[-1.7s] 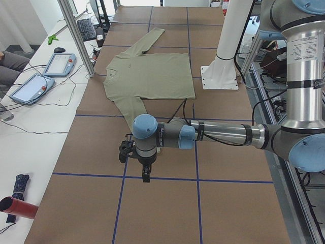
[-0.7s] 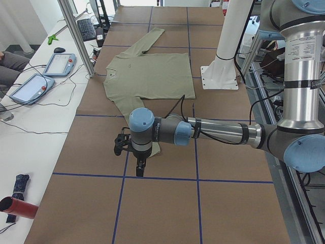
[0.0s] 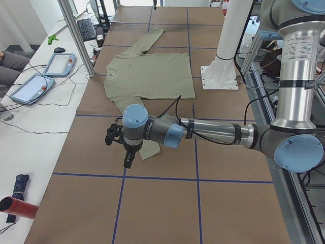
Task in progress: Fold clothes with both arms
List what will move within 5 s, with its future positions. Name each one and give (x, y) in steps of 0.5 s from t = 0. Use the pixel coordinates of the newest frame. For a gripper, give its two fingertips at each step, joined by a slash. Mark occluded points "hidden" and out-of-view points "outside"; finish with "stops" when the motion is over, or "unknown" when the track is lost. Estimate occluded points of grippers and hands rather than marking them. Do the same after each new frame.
robot's right gripper: (156, 10)/(155, 6) (156, 15)/(154, 12) (156, 22)/(154, 18) (157, 28)/(155, 24) (159, 29)/(157, 25) (161, 30)/(159, 26) (161, 31)/(159, 27) (160, 31)/(159, 29) (160, 30)/(160, 29) (160, 27)/(160, 27) (150, 30)/(150, 30)

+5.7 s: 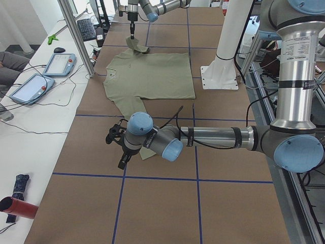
robot's left gripper: (123, 165)/(132, 150) (123, 165)/(132, 150) (125, 166)/(134, 150) (127, 165)/(135, 149) (126, 166)/(135, 150) (128, 168)/(135, 152) (131, 163)/(136, 147) (142, 149)/(142, 134) (146, 154)/(145, 140) (150, 160)/(149, 146) (151, 161)/(150, 148)
robot's right gripper: (132, 40)/(132, 40) (125, 53)/(125, 53) (134, 75)/(134, 75) (135, 82)/(135, 81) (127, 83)/(127, 81) (130, 86)/(128, 80) (135, 80)/(134, 74) (138, 64)/(138, 57) (145, 48)/(146, 42) (147, 45)/(148, 39) (147, 45)/(148, 39)

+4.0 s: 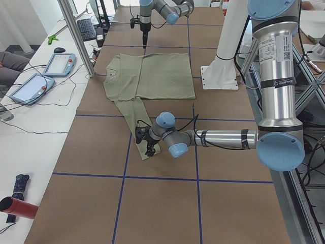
olive green long-sleeve shirt: (146, 85) (146, 85) (146, 85) (146, 85) (147, 84) (147, 83) (147, 81) (147, 78) stops
robot's left gripper: (146, 154)/(145, 140) (150, 160)/(149, 146) (151, 161)/(150, 148) (150, 158)/(149, 151) (149, 151)/(149, 150) (150, 127)/(149, 127) (141, 97)/(141, 97) (128, 74)/(128, 74) (124, 43)/(124, 43) (135, 46)/(135, 46) (139, 54)/(139, 53)
robot's right gripper: (145, 49)/(146, 42) (147, 45)/(148, 39) (147, 45)/(148, 39) (147, 44)/(148, 38) (148, 44)/(148, 38) (151, 39)/(152, 33) (158, 34)/(158, 28) (162, 30)/(162, 24) stops

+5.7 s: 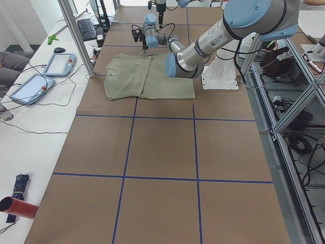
robot's left gripper: (143, 49)/(141, 43) (141, 55)/(139, 45) (144, 66)/(143, 56) (153, 76)/(154, 66) (157, 75)/(158, 65) stops
robot's right gripper: (161, 28)/(162, 23) (161, 29)/(162, 23) (165, 35)/(166, 30) (173, 47)/(174, 41) (182, 55)/(182, 49) (185, 58)/(185, 52) (185, 58)/(185, 52) (186, 57)/(186, 52) (187, 57)/(187, 53) stops

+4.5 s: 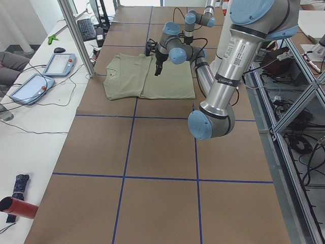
robot's left gripper: (156, 76)/(157, 65) (156, 76)/(157, 65) (159, 78)/(160, 67) (184, 85)/(181, 76) (191, 91)/(188, 82) (191, 98)/(187, 90) (191, 99)/(188, 91) (194, 99)/(191, 92) (195, 99)/(192, 93) (195, 96)/(194, 96) (196, 89)/(195, 88)
robot's right gripper: (187, 57)/(187, 54) (187, 55)/(187, 55) (187, 54)/(187, 54) (185, 51)/(185, 51) (183, 50)/(183, 50) (183, 50)/(183, 50) (183, 50)/(183, 50) (182, 50)/(182, 50) stops

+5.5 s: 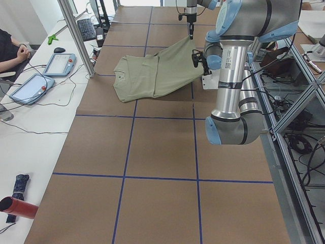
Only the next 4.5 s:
olive green long-sleeve shirt: (158, 72) (164, 72) (156, 75) (152, 76) (149, 76) (148, 76) stops
robot's left gripper: (205, 75)/(205, 75) (209, 70)/(209, 69) (185, 71)/(185, 70) (163, 74)/(163, 74) (149, 80)/(149, 80) (140, 89)/(140, 88) (132, 91)/(132, 90) (130, 94)/(130, 94) (130, 94)/(129, 90) (131, 92)/(130, 82)
robot's right gripper: (192, 40)/(192, 40) (192, 35)/(192, 35) (172, 38)/(172, 37) (151, 40)/(151, 40) (141, 43)/(141, 43) (136, 45)/(136, 45) (131, 48)/(131, 48) (129, 49)/(130, 49) (128, 51)/(129, 50) (130, 51)/(134, 48)

